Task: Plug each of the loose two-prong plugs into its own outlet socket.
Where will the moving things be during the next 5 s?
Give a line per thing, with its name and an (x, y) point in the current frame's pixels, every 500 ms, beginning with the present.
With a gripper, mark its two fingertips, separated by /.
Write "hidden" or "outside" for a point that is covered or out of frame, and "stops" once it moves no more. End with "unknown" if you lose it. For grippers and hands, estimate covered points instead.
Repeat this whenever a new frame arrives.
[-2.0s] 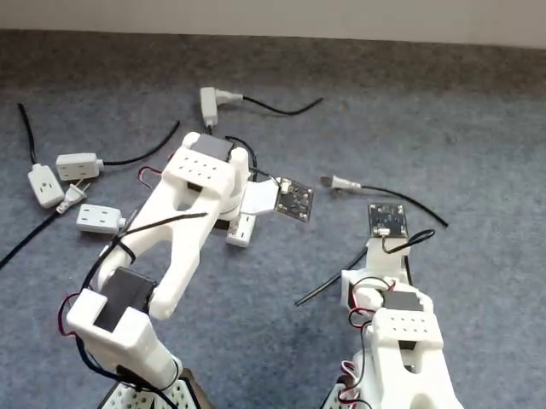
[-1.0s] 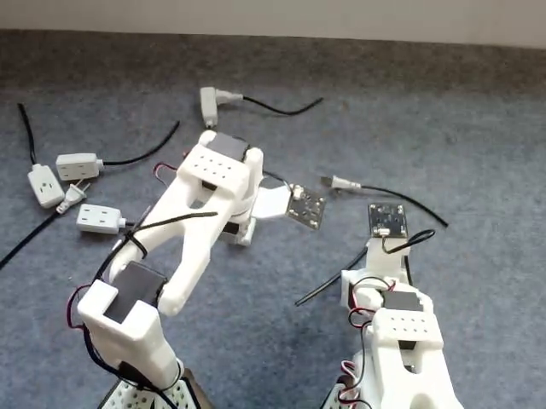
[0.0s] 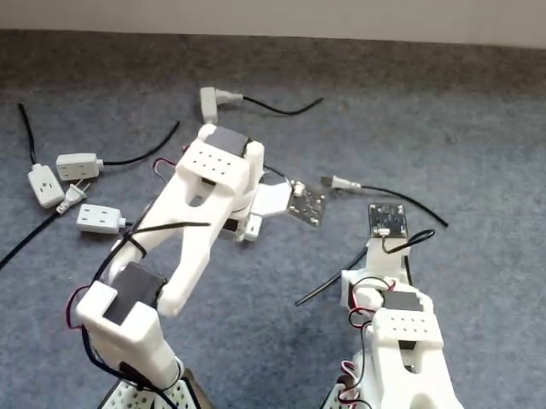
left gripper: (240, 210)/(235, 227) (236, 207)/(233, 223) (236, 205)/(232, 221) (246, 208)/(240, 224) (249, 211)/(244, 226) (253, 214)/(247, 229) (251, 213)/(246, 228) (249, 212)/(245, 228) stops

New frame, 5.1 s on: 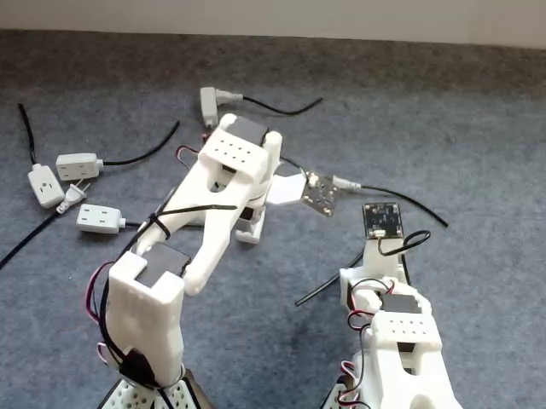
white outlet socket with black cord: (251, 223) (252, 223) (253, 223) (253, 220) (253, 217) (253, 217) (253, 218) (254, 211) (260, 175) (244, 116) (233, 94)
white two-prong plug with black cord: hidden hidden hidden (249, 217) (249, 216) (249, 216) (249, 216) (250, 212) (253, 187) (238, 131) (228, 111)
left gripper: (246, 213)/(241, 228) (248, 214)/(244, 230) (246, 212)/(241, 233) (237, 189)/(243, 211) (219, 161)/(249, 166) (218, 174)/(254, 171) (237, 197)/(272, 203) (241, 203)/(270, 210) (242, 175)/(270, 181) (227, 105)/(258, 107) (214, 68)/(243, 64)

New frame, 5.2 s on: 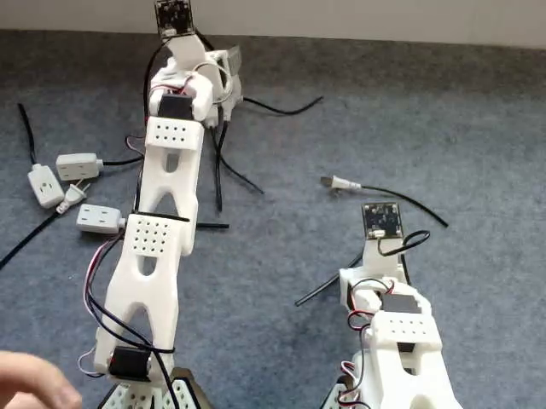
white outlet socket with black cord: (230, 90) (232, 88) (257, 101) (275, 109) stops
white two-prong plug with black cord: (226, 109) (229, 109) (245, 117) (256, 122) stops
white outlet socket with black cord: (100, 219) (100, 219) (100, 219) (100, 219) (100, 219) (100, 219) (100, 214) (124, 196) (210, 245) (223, 251) (225, 251)
left gripper: (211, 60)/(238, 53) (96, 46)/(131, 37) (14, 100)/(51, 89) (32, 165)/(69, 152) (68, 205)/(104, 193) (78, 214)/(111, 201) (84, 212)/(111, 203) (111, 196)/(140, 194) (199, 244)/(222, 260) (204, 244)/(224, 258) (167, 228)/(186, 242)

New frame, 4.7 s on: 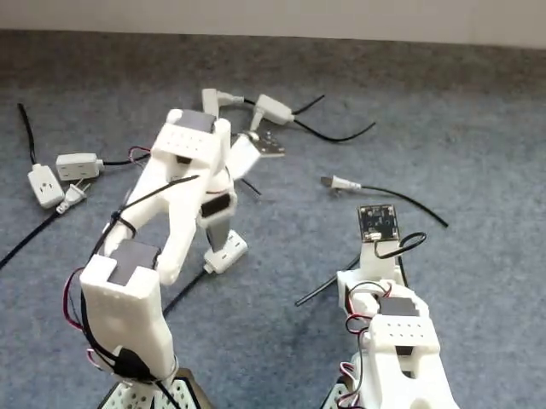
white two-prong plug with black cord: (73, 198) (73, 198) (73, 198) (73, 198) (73, 198) hidden hidden hidden hidden hidden (252, 209)
white outlet socket with black cord: (45, 185) hidden hidden hidden hidden hidden hidden hidden hidden hidden (35, 191)
left gripper: (201, 240)/(218, 251) (145, 220)/(164, 236) (88, 199)/(109, 222) (55, 187)/(76, 213) (59, 190)/(78, 214) (67, 196)/(83, 213) (72, 193)/(88, 207) (76, 185)/(92, 197) (110, 186)/(127, 197) (165, 193)/(182, 203) (220, 200)/(237, 210)

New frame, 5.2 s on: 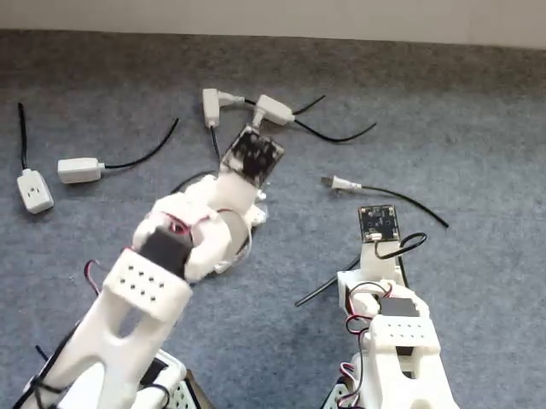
white two-prong plug with black cord: (252, 209) (259, 203) (267, 197) (270, 195) (270, 195) (270, 196) (258, 190) (246, 184) (237, 179) hidden hidden
left gripper: (241, 203)/(258, 213) (249, 197)/(268, 207) (256, 192)/(278, 201) (259, 190)/(282, 199) (259, 191)/(282, 200) (259, 191)/(282, 200) (248, 186)/(271, 194) (236, 181)/(260, 187) (226, 179)/(249, 185) (219, 189)/(239, 196) (212, 199)/(229, 208)
right gripper: (377, 256)/(365, 256) (379, 246)/(367, 246) (381, 236)/(369, 236) (358, 226)/(345, 229) (319, 214)/(303, 224) (279, 203)/(262, 218) (319, 197)/(304, 208) (360, 192)/(345, 197) (394, 193)/(380, 195) (400, 223)/(388, 223) (407, 252)/(395, 251)

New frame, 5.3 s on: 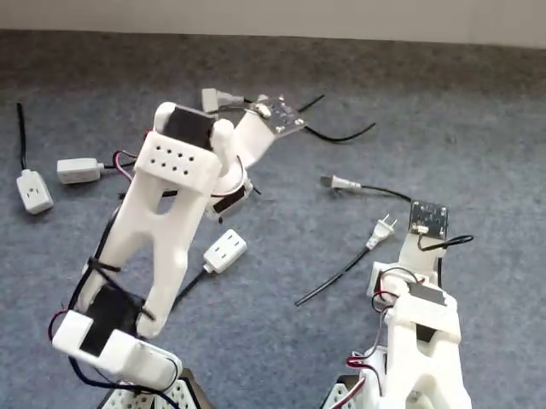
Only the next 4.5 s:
white two-prong plug with black cord: hidden hidden hidden (231, 219) (232, 221) (232, 224) hidden hidden hidden (228, 239)
left gripper: (207, 204)/(223, 215) (212, 208)/(228, 219) (217, 212)/(234, 223) (223, 215)/(240, 227) (224, 217)/(242, 229) (224, 219)/(241, 231) (221, 224)/(239, 235) (216, 232)/(234, 242) stops

